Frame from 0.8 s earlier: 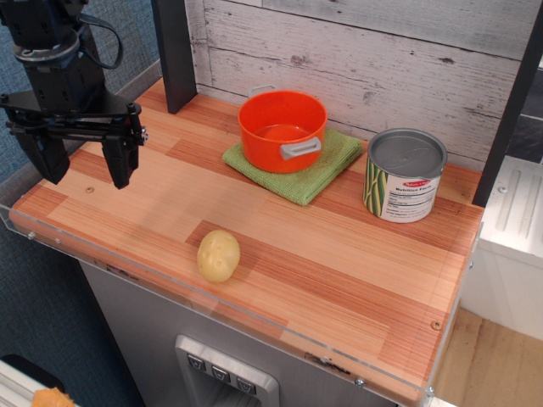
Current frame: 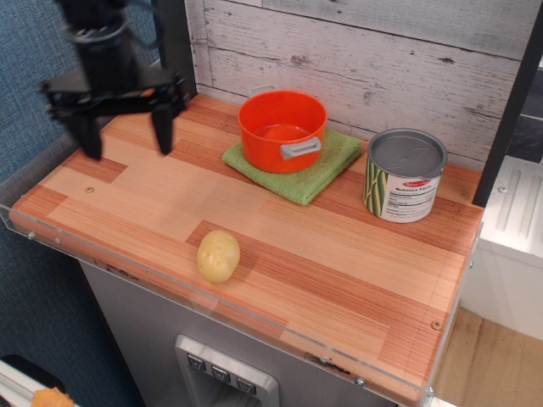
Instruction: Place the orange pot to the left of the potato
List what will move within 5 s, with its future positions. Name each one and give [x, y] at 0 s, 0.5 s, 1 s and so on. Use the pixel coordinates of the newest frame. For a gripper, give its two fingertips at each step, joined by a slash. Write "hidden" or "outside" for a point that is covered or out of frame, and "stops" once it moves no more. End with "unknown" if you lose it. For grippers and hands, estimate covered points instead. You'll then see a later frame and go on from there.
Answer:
orange pot: [283, 131] [283, 131] [283, 131] [283, 131] [277, 131] [246, 134] [199, 140] [129, 162] [93, 181] [94, 188] [93, 189]
black robot gripper: [96, 159]/[165, 153] [164, 132]/[223, 114] [202, 144]/[256, 126] [217, 155]/[261, 140] [229, 150]/[251, 140] [203, 150]/[215, 143] [150, 155]/[162, 149] [79, 179]/[93, 173] [42, 201]/[58, 194] [41, 216]/[60, 207] [20, 204]/[72, 189]

